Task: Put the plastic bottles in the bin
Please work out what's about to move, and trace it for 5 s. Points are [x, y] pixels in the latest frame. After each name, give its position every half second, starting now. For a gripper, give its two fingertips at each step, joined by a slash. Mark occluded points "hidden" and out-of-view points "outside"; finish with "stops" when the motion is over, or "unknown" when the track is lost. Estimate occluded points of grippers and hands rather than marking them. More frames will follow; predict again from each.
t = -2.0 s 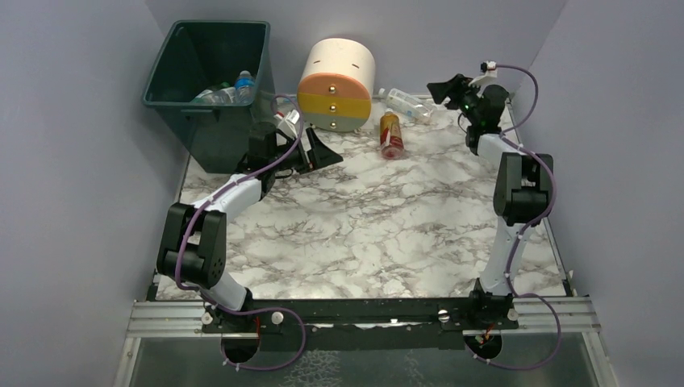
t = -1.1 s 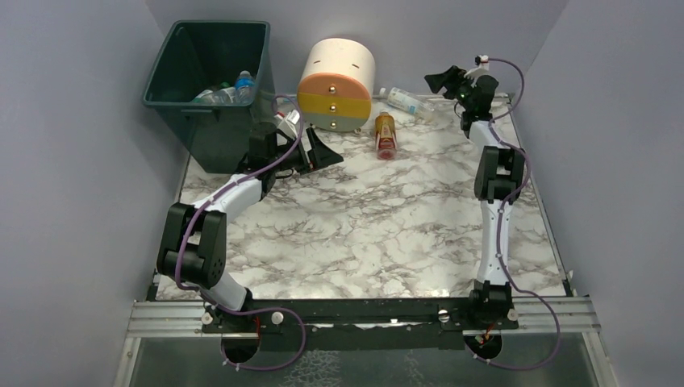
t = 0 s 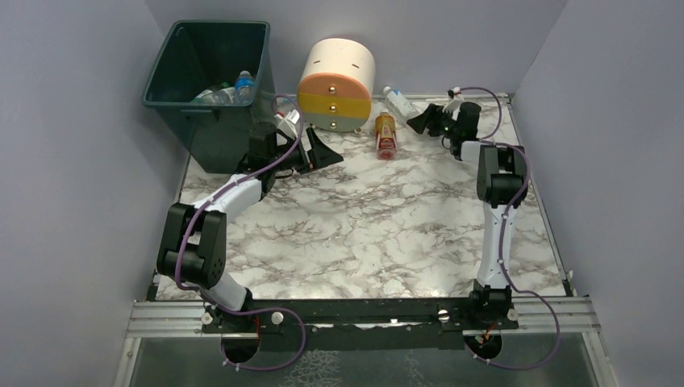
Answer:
clear plastic bottle with white cap: [401, 104] [395, 102] [395, 103] [400, 106] [405, 110] [404, 121] [397, 133] [391, 141] [389, 146] [383, 149] [376, 153]
left gripper: [343, 159]/[311, 128] [343, 159]/[311, 128] [343, 159]/[311, 128] [344, 157]/[310, 126] [344, 156]/[309, 125] [343, 152]/[306, 122] [343, 153]/[306, 123] [343, 154]/[305, 124] [341, 153]/[302, 124] [339, 148]/[296, 122] [337, 143]/[289, 121]
right gripper: [407, 122]/[420, 134] [404, 116]/[418, 129] [406, 115]/[420, 129] [412, 119]/[425, 134] [417, 123]/[430, 140] [418, 135]/[433, 153] [412, 145]/[431, 162] [408, 151]/[430, 167] [407, 156]/[432, 173] [402, 161]/[429, 179] [397, 165]/[424, 185]

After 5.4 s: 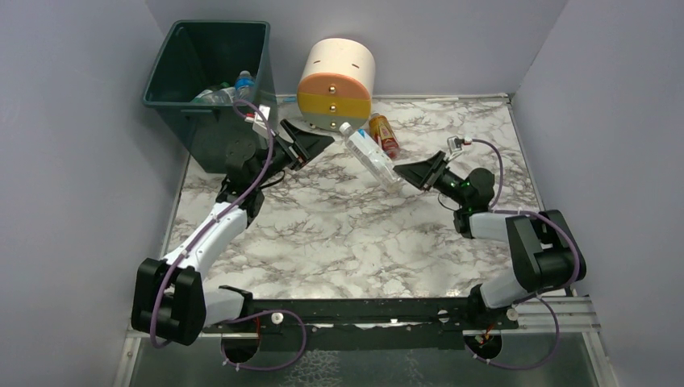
clear plastic bottle with white cap: [370, 155] [360, 155] [347, 156] [343, 152] [341, 151] [343, 141] [329, 104] [271, 56] [208, 39] [210, 63] [210, 75]
left gripper: [335, 139]/[283, 121] [342, 140]/[292, 122] [344, 141]/[292, 126] [345, 142]/[292, 127] [346, 143]/[294, 127] [348, 132]/[297, 116] [331, 93]/[279, 79] [272, 43]/[214, 37] [206, 23]/[146, 24] [198, 28]/[139, 25] [200, 23]/[138, 20]
right gripper: [393, 169]/[420, 189] [385, 170]/[415, 190] [371, 171]/[403, 191] [368, 168]/[400, 189] [367, 168]/[399, 190] [373, 171]/[403, 193] [377, 178]/[406, 200] [379, 185]/[406, 206] [379, 189]/[406, 208] [377, 189]/[405, 208] [375, 177]/[401, 196]

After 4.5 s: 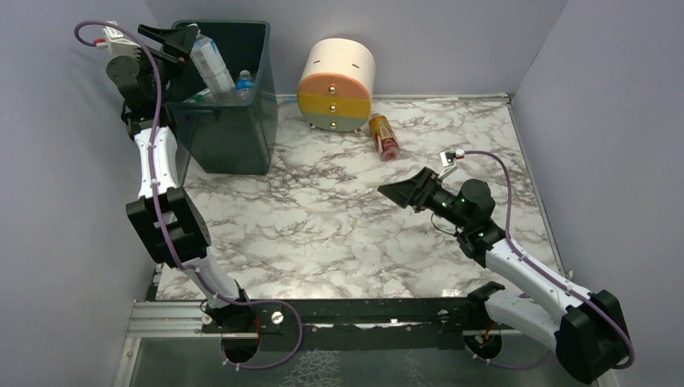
clear plastic bottle with white cap: [212, 65] [210, 76] [199, 90] [196, 94] stops
amber bottle with red label: [384, 137] [384, 137] [384, 137] [384, 137] [382, 137] [381, 137] [381, 135] [391, 129] [405, 121] [387, 125] [364, 137]
left gripper: [199, 29]/[140, 26] [200, 22]/[138, 19] [188, 5]/[118, 4] [206, 34]/[134, 29] [253, 68]/[189, 54] [318, 108]/[270, 79] [320, 114]/[275, 84] [324, 118]/[280, 88] [329, 119]/[285, 91] [353, 129]/[311, 100] [364, 130]/[322, 102]
right gripper: [377, 189]/[405, 208] [375, 176]/[401, 195] [392, 150]/[423, 173] [393, 134]/[416, 150] [385, 133]/[404, 142] [371, 143]/[389, 146] [375, 151]/[393, 152] [387, 154]/[405, 157] [401, 157]/[419, 160] [382, 155]/[400, 170] [360, 166]/[379, 183]

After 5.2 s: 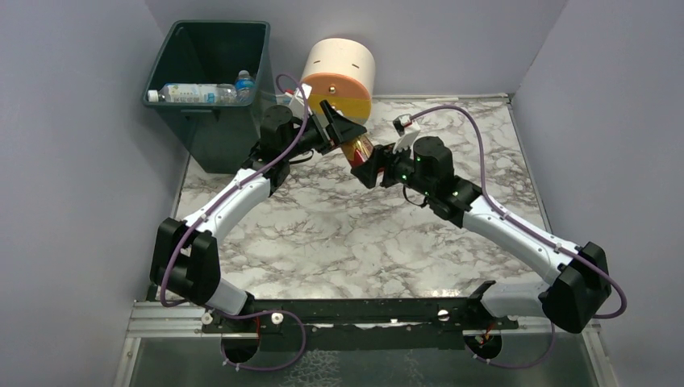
amber bottle with red label: [355, 143] [355, 143] [349, 132] [311, 87] [249, 50] [215, 51] [213, 74] [211, 92] stops
left gripper: [367, 129]/[324, 102] [367, 128]/[324, 100] [358, 114]/[316, 86] [315, 63]/[265, 40] [244, 22]/[186, 8] [206, 27]/[149, 18] [212, 39]/[162, 30] [217, 54]/[174, 44] [219, 75]/[177, 68] [246, 118]/[213, 111] [275, 153]/[233, 152]
right gripper: [352, 171]/[371, 188] [347, 172]/[366, 189] [351, 171]/[370, 191] [371, 174]/[390, 198] [370, 193]/[388, 212] [368, 198]/[386, 215] [367, 197]/[384, 215] [372, 195]/[387, 213] [400, 185]/[409, 203] [428, 186]/[429, 203] [436, 199]/[447, 210]

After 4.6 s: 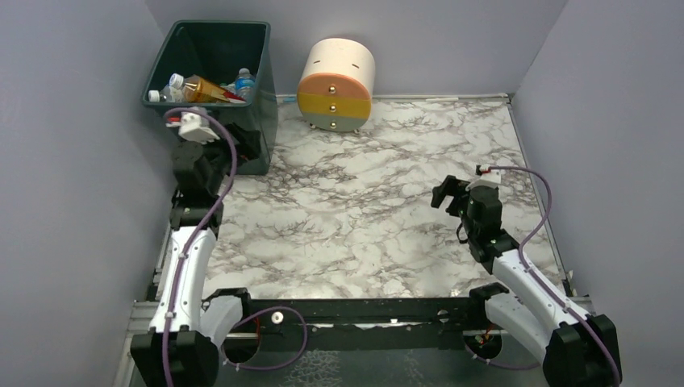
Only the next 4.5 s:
left gripper: [260, 133]/[231, 125] [279, 158]/[234, 159] [282, 168]/[236, 168] [271, 174]/[224, 176] stops
right gripper: [434, 189]/[433, 206] [437, 201]/[451, 211] [438, 198]/[453, 207] [435, 200]/[450, 208] [428, 200]/[444, 205] stops

